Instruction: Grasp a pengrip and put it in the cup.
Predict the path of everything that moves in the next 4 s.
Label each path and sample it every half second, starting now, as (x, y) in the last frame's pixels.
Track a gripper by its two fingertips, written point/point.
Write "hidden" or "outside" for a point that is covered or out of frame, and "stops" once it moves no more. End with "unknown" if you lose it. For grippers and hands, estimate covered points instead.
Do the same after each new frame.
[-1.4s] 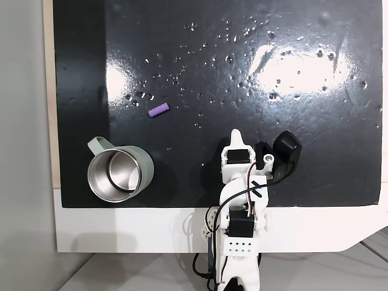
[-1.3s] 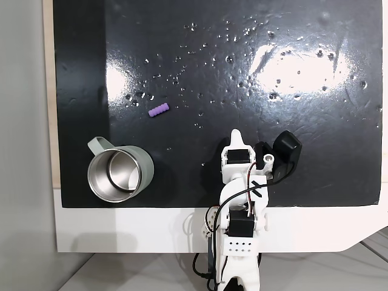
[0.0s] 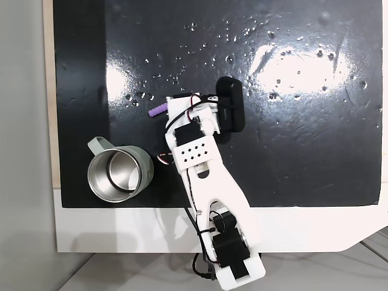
gripper: (184, 107)/(184, 107) (162, 120)/(156, 102) (159, 118)/(152, 98) (160, 117)/(155, 99) (162, 117)/(162, 116) (151, 106)/(150, 105) (117, 148)/(116, 147) (111, 174)/(110, 173) (112, 174)/(73, 163)

